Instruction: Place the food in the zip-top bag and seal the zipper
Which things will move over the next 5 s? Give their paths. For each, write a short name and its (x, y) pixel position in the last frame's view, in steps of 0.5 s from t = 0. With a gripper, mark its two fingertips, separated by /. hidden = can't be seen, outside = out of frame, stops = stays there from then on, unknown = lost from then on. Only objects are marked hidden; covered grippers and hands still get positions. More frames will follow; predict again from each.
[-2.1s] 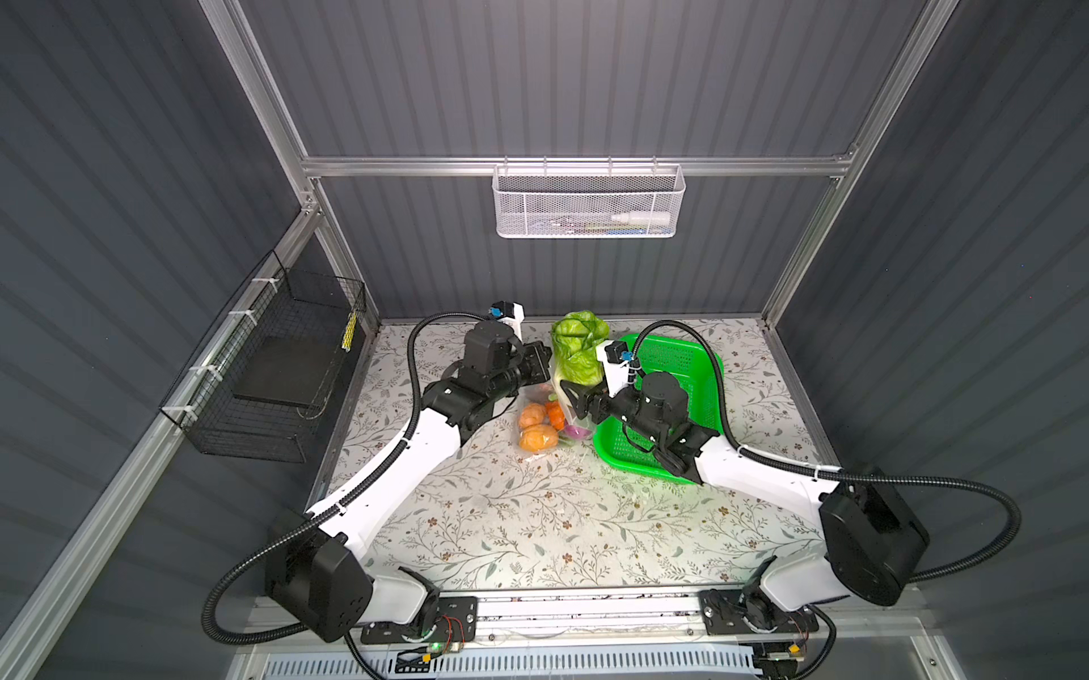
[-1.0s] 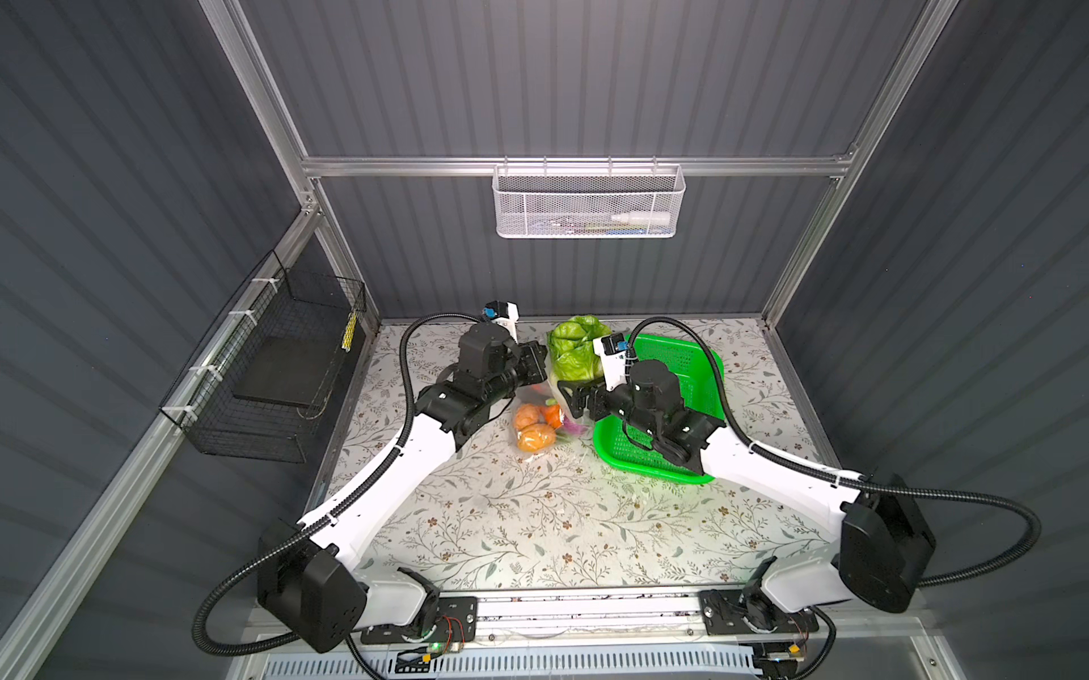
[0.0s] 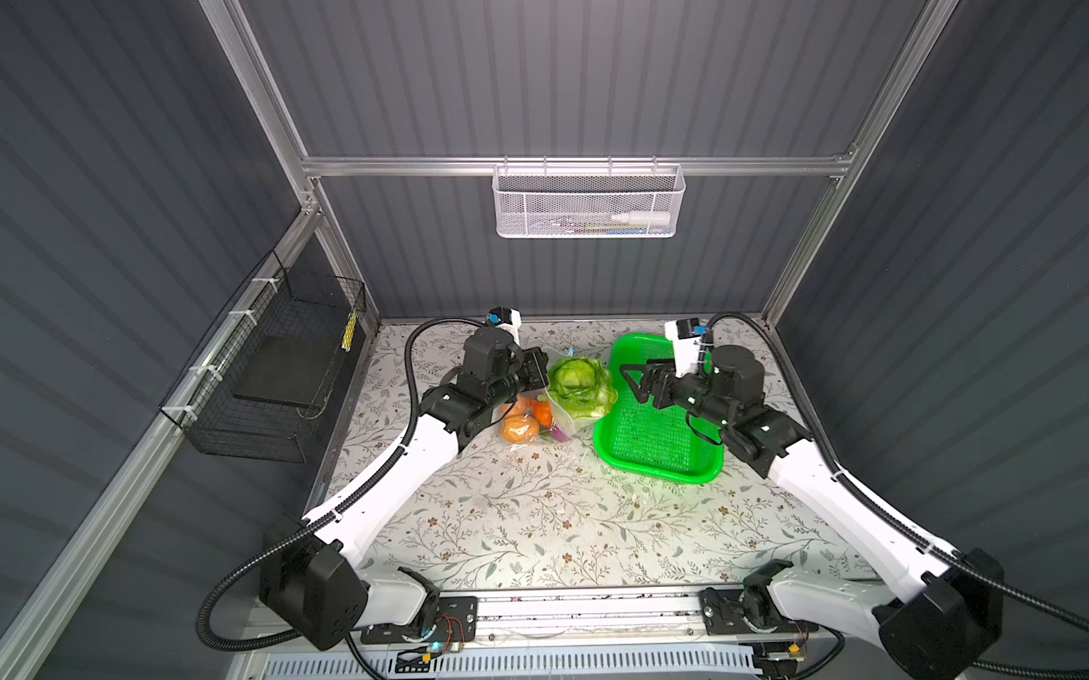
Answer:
green napa cabbage: (578, 384) (579, 388) (579, 389) (572, 378) (564, 368) (553, 364) (547, 370) (535, 377) (535, 392) (542, 401) (544, 401)
clear zip-top bag: (556, 398) (556, 399) (556, 398) (556, 392) (556, 386) (553, 381) (546, 377) (533, 382) (531, 392) stops
purple onion: (560, 428) (555, 430) (553, 430) (560, 422) (567, 414) (569, 410) (553, 421) (520, 427) (499, 428) stops
tan round potato: (517, 408) (513, 408) (510, 408) (519, 408) (528, 408) (541, 410) hidden (487, 416) stops
yellow-orange round fruit: (519, 428) (515, 426) (515, 424) (526, 426) (539, 428) (554, 429) (547, 436) (510, 437) (485, 433) stops
robot's left gripper: (544, 357)/(545, 356) (547, 360)/(548, 360) (547, 360)/(548, 360) (546, 360)/(547, 360) (524, 344)/(525, 343) (501, 346)/(502, 346) (504, 342)/(504, 342) (497, 338)/(498, 338) (521, 346)/(522, 346) (528, 347)/(529, 347) (530, 348)/(531, 348)
robot's right gripper: (621, 370)/(646, 363) (620, 398)/(630, 398) (606, 405)/(614, 406) (605, 407)/(605, 407) (596, 361)/(596, 361) (590, 348)/(590, 348) (582, 349)/(582, 349) (583, 348)/(583, 348) (619, 351)/(643, 351) (710, 406)/(743, 416) (709, 425)/(728, 430)

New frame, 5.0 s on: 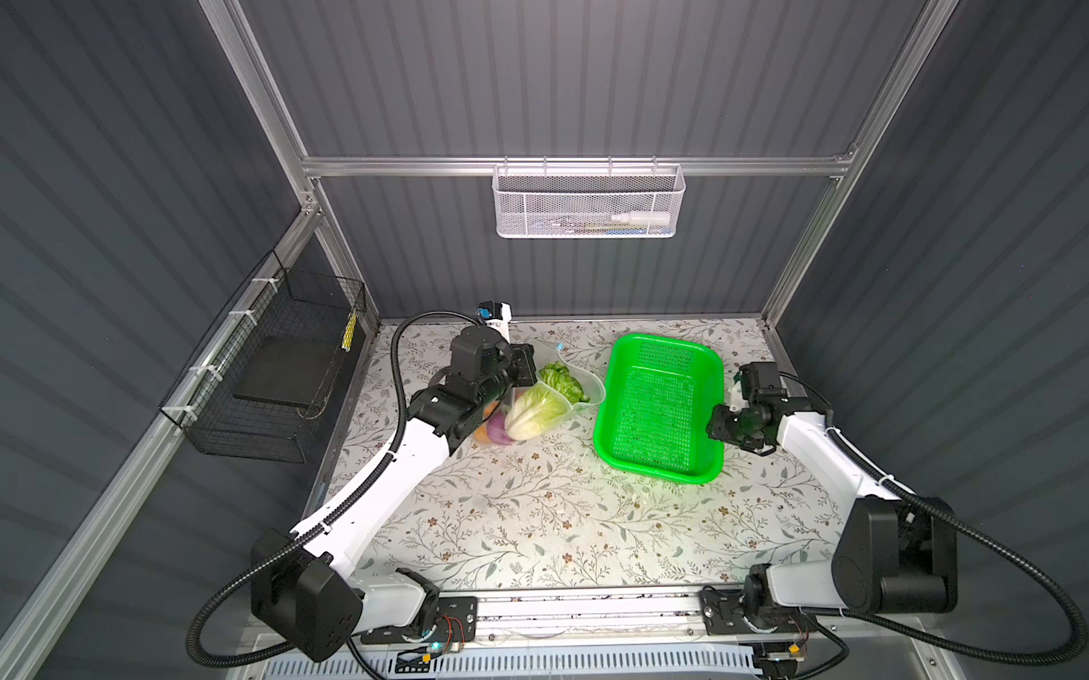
green napa cabbage: (544, 401) (544, 401) (544, 401) (545, 403) (546, 405) (546, 405) (573, 406) (615, 395) (595, 404) stops
clear zip-top bag: (538, 396) (538, 396) (538, 396) (539, 397) (539, 398) (539, 398) (573, 389) (598, 395) (587, 403) stops
green plastic basket: (660, 408) (670, 399) (692, 376) stops
orange carrot: hidden hidden hidden hidden hidden hidden hidden (550, 428) (531, 442) stops
dark long eggplant: hidden hidden hidden hidden hidden hidden hidden (572, 424) (555, 435) stops
purple onion: (500, 428) (500, 428) (500, 428) (500, 428) (500, 428) (500, 428) (544, 433) (617, 431) (599, 437) stops
red-orange tomato: hidden hidden hidden hidden hidden hidden hidden (580, 414) (557, 424) stops
tan round potato: (488, 411) (488, 411) (488, 411) (488, 411) (488, 411) (488, 411) (526, 423) (578, 438) (558, 449) stops
yellow-orange round fruit: (485, 432) (485, 432) (485, 432) (485, 432) (485, 432) (485, 432) (529, 439) (605, 444) (584, 450) stops
robot's left gripper: (530, 348)/(531, 348) (530, 349)/(531, 349) (530, 347)/(531, 347) (539, 350)/(539, 350) (541, 351)/(542, 351) (541, 352)/(542, 351) (582, 363)/(582, 363) (604, 362)/(605, 361) (567, 367)/(604, 369) (535, 337)/(553, 344) (552, 348)/(562, 355)
robot's right gripper: (709, 425)/(728, 430) (723, 416)/(729, 417) (737, 386)/(757, 388) (662, 335)/(685, 333) (581, 374)/(597, 360) (574, 364)/(576, 362) (567, 338)/(567, 338) (574, 342)/(574, 342) (575, 362)/(575, 362) stops

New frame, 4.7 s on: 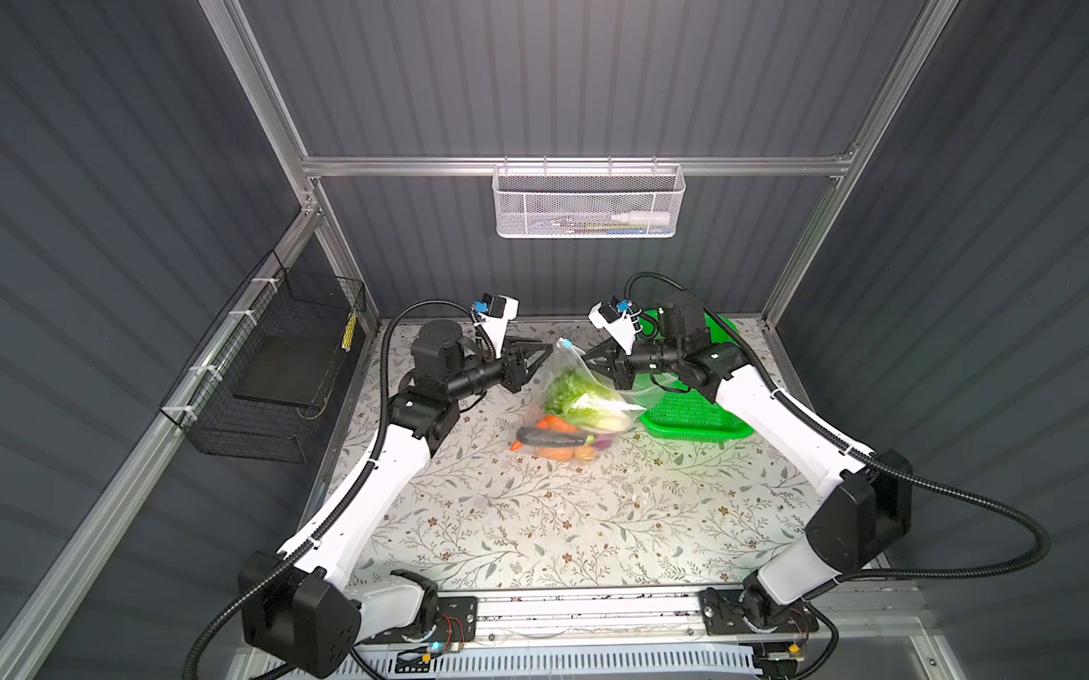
robot's left gripper: (543, 343)/(552, 348) (557, 350)/(565, 356) (565, 349)/(566, 349) (567, 350)/(567, 351) (573, 352)/(573, 352) (573, 353)/(573, 354) (567, 350)/(568, 350) (564, 340)/(567, 342) (575, 344)/(581, 350) (584, 352)/(585, 352) (582, 351)/(582, 351)
robot's right gripper: (579, 362)/(579, 362) (583, 361)/(583, 361) (584, 361)/(584, 361) (589, 357)/(596, 339) (579, 357)/(583, 337) (577, 354)/(577, 352) (577, 355)/(578, 352) (584, 362)/(585, 360) stops

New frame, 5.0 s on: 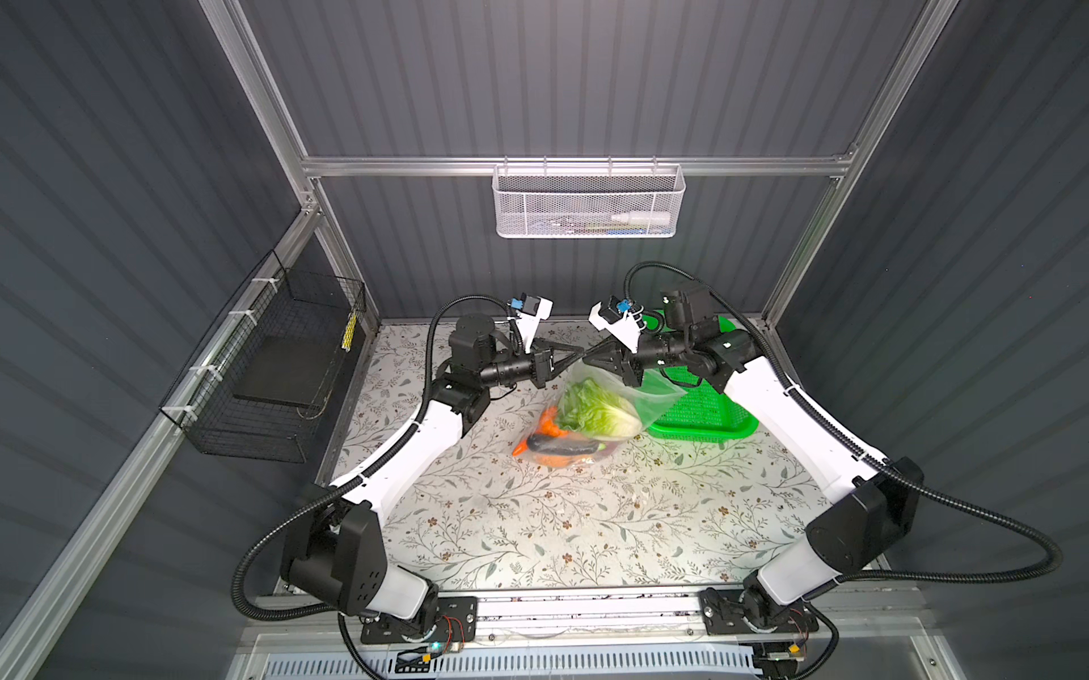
green napa cabbage: (597, 410) (597, 410) (597, 411) (595, 411) (582, 405) (572, 400) (569, 399) (568, 399) (568, 399) (564, 400) (550, 416)
clear zip-top bag: (594, 411) (594, 411) (593, 411) (589, 409) (576, 399) (568, 394) (567, 394) (567, 394) (567, 394) (562, 393) (548, 409)
orange carrot: (531, 445) (531, 445) (530, 444) (529, 441) (522, 425) (514, 415) (512, 415) (512, 415) (512, 415) (506, 417) (489, 446)
dark long eggplant: (563, 445) (563, 445) (563, 445) (561, 443) (548, 430) (539, 423) (537, 423) (536, 423) (536, 423) (532, 425) (520, 447)
purple onion: (607, 442) (607, 442) (607, 443) (603, 444) (589, 438) (579, 432) (576, 432) (575, 432) (575, 432) (575, 432) hidden
red-orange tomato: (551, 422) (551, 422) (551, 422) (551, 420) (541, 407) (534, 399) (532, 399) (531, 399) (531, 399) (531, 399) hidden
tan round potato: (556, 456) (556, 456) (555, 455) (552, 452) (541, 441) (534, 435) (532, 435) (531, 435) (531, 435) (528, 436) (520, 457)
yellow-orange round fruit: (584, 452) (584, 452) (583, 452) (580, 452) (567, 445) (558, 440) (556, 440) (555, 440) (555, 440) (552, 441) (549, 461)
robot's left gripper: (582, 351)/(582, 351) (580, 349)/(581, 349) (579, 350)/(579, 350) (574, 348)/(574, 348) (558, 326)/(559, 327) (546, 323)/(547, 324) (544, 323)/(545, 323) (543, 323)/(544, 323) (543, 323)/(544, 323) (534, 327)/(535, 327) (510, 348)/(511, 348)
robot's right gripper: (585, 360)/(585, 358) (587, 361)/(588, 357) (600, 366)/(600, 364) (619, 378)/(621, 376) (634, 386)/(635, 384) (643, 402)/(645, 400) (648, 407)/(649, 405) (651, 407)/(653, 405) (655, 407)/(657, 405) (647, 391)/(648, 389) (635, 403)/(636, 400)

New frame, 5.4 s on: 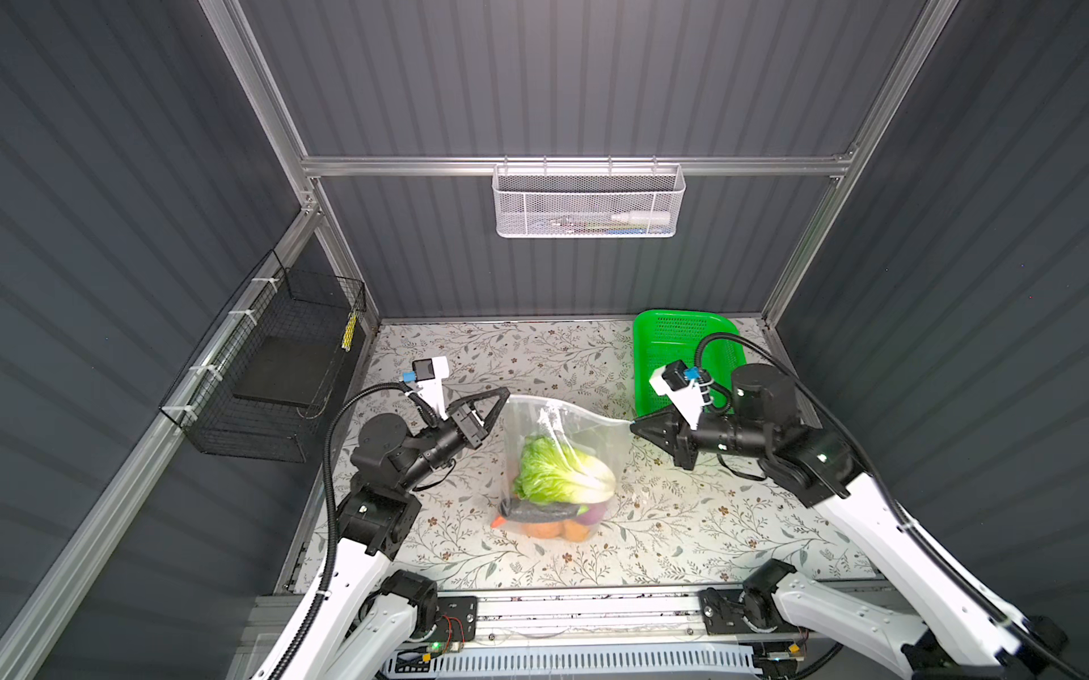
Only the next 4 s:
green napa cabbage: (563, 471) (561, 440) (575, 408) stops
clear zip-top bag: (560, 467) (557, 452) (568, 423) stops
orange carrot: (512, 517) (516, 503) (531, 455) stops
dark long eggplant: (543, 510) (542, 481) (557, 424) (565, 418) stops
purple onion: (590, 508) (585, 479) (592, 445) stops
red-orange tomato: hidden (530, 475) (540, 440) stops
tan round potato: (543, 525) (542, 506) (553, 453) (561, 447) stops
yellow-orange round fruit: (575, 529) (573, 505) (582, 466) stops
robot's left gripper: (508, 391)/(508, 391) (483, 383)/(514, 373) (451, 394)/(491, 378) (411, 397)/(451, 376) (383, 423)/(423, 401) (385, 439)/(425, 419) (402, 425)/(443, 413) (417, 421)/(457, 415) (416, 416)/(457, 410)
robot's right gripper: (631, 426)/(632, 424) (610, 376)/(612, 375) (607, 342)/(620, 335) (675, 322)/(716, 315) (755, 397)/(800, 411) (740, 407)/(780, 419) (703, 396)/(743, 396) stops

